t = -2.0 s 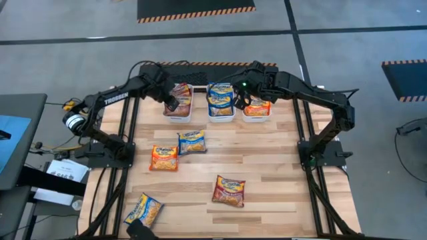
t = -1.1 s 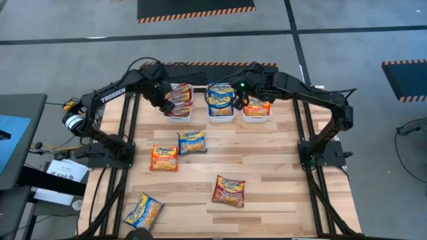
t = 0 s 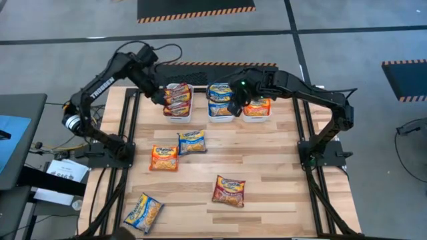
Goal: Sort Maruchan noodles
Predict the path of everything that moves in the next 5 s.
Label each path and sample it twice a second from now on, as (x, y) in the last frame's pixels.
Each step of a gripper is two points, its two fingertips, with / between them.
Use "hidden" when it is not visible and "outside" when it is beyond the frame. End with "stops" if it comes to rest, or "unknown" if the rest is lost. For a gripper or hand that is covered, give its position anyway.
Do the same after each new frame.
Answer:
blue Maruchan noodle packet: (191, 142) (191, 142) (191, 142) (191, 142) (191, 142) (191, 143) (191, 143) (189, 143) (198, 133) (205, 124) (210, 117)
robot's left gripper: (165, 103)/(168, 105) (161, 121)/(163, 123) (169, 128)/(171, 128) (176, 128)/(178, 128) (176, 132)/(178, 132) (176, 132)/(177, 132) (176, 131)/(178, 131) (176, 130)/(178, 131) (176, 130)/(178, 131) (176, 129)/(178, 130) (176, 125)/(178, 126)
robot's right gripper: (229, 97)/(233, 92) (242, 127)/(245, 123) (221, 133)/(223, 129) (212, 137)/(215, 130) (199, 131)/(204, 129) (199, 142)/(206, 140) (197, 142)/(202, 141) (195, 146)/(195, 146) (201, 139)/(201, 139) (208, 122)/(208, 122) (223, 100)/(223, 100)

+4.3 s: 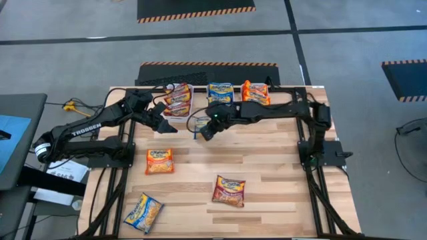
blue Maruchan noodle packet: (204, 127) (208, 120) (213, 113) (216, 107) (217, 107) (218, 107) (218, 107) stops
robot's left gripper: (176, 130)/(178, 131) (176, 127)/(178, 128) (177, 122)/(179, 123) (176, 120)/(178, 121) (176, 119)/(178, 120) (175, 118)/(178, 119) (175, 118)/(178, 119) (175, 117)/(178, 118) (175, 116)/(178, 117) (175, 117)/(178, 118) (177, 120)/(178, 121)
robot's right gripper: (205, 129)/(205, 129) (217, 105)/(217, 105) (226, 102)/(226, 102) (224, 108)/(224, 108) (225, 112)/(227, 109) (228, 112)/(232, 107) (217, 115)/(221, 112) (217, 115)/(222, 113) (216, 111)/(221, 108) (215, 113)/(220, 111) (222, 102)/(225, 100)

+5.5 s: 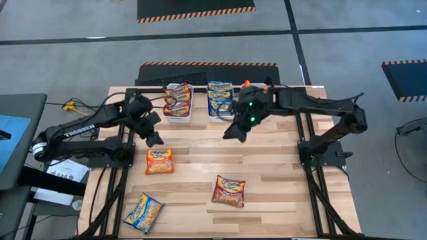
orange Maruchan noodle packet: (159, 161) (159, 161) (159, 162) (158, 162) (160, 164) (167, 157) (177, 156) (181, 155) (188, 153) (189, 151) (189, 149)
robot's left gripper: (162, 140)/(164, 143) (160, 142)/(162, 146) (157, 152)/(160, 156) (159, 157)/(161, 159) (162, 157)/(162, 157) (166, 156)/(166, 156) (174, 156)/(174, 156) (178, 154)/(178, 154) (184, 150)/(184, 150) (188, 144)/(188, 144) (191, 139)/(191, 139)
robot's right gripper: (222, 136)/(224, 132) (217, 150)/(219, 145) (216, 148)/(218, 144) (215, 147)/(218, 142) (215, 145)/(218, 141) (209, 141)/(211, 136) (197, 146)/(198, 140) (192, 144)/(194, 138) (192, 143)/(193, 137) (193, 143)/(194, 138) (194, 142)/(194, 142)

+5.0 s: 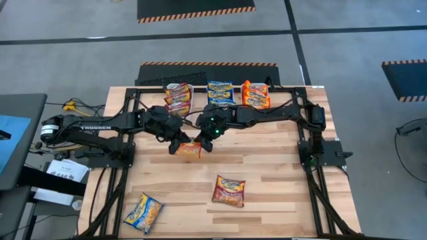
orange Maruchan noodle packet: (189, 149) (204, 140) (219, 125) (236, 104) (244, 102) (250, 104) (254, 107) stops
robot's left gripper: (191, 139)/(191, 139) (195, 134)/(195, 136) (195, 117)/(196, 119) (193, 108)/(194, 111) (190, 101)/(192, 103) (186, 94)/(189, 96) stops
robot's right gripper: (194, 142)/(194, 142) (200, 136)/(200, 136) (213, 128)/(213, 128) (236, 103)/(236, 103) (261, 90)/(261, 90) (261, 98)/(261, 98) (260, 107)/(260, 107) (259, 110)/(259, 109) (259, 108)/(260, 102) (255, 118)/(258, 113) (259, 118)/(262, 114)

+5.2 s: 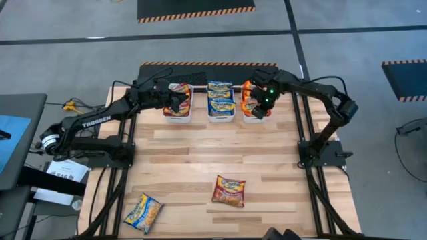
robot's left gripper: (186, 94)/(188, 96) (186, 94)/(188, 96) (186, 93)/(188, 95) (186, 93)/(188, 95) (185, 100)/(187, 101) (167, 137)/(169, 138) (148, 168)/(150, 170) (136, 178)/(140, 181) (134, 191)/(138, 194) (136, 203)/(140, 207) (137, 205)/(142, 209)
robot's right gripper: (258, 115)/(261, 111) (260, 118)/(265, 114) (253, 104)/(257, 101) (257, 113)/(261, 110) (255, 102)/(259, 98) (252, 106)/(255, 103) (244, 126)/(249, 120) (239, 149)/(243, 142) (235, 159)/(239, 152) stops

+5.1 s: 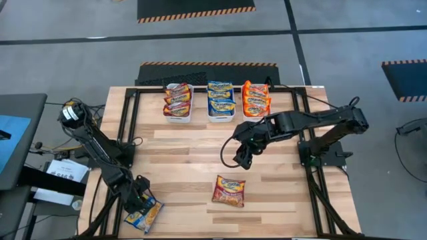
blue Maruchan noodle packet: (144, 213) (148, 212) (160, 210) (173, 201) (180, 195) (180, 193) (181, 193) (184, 193) (190, 191) (195, 189) (198, 188)
robot's left gripper: (138, 205)/(143, 208) (143, 204)/(145, 206) (156, 204)/(156, 204) (171, 194)/(171, 194) (182, 185)/(182, 185) (176, 189)/(176, 189) (167, 198)/(167, 198) (173, 196)/(173, 196) (184, 194)/(184, 194) (185, 194)/(185, 194) (189, 189)/(189, 189)
robot's right gripper: (233, 160)/(237, 153) (233, 160)/(237, 153) (233, 159)/(237, 153) (230, 158)/(233, 151) (222, 151)/(225, 143) (215, 166)/(217, 158) (212, 177)/(215, 170) (201, 184)/(206, 179) (201, 187)/(206, 183) (206, 182)/(212, 178) (205, 179)/(211, 175)

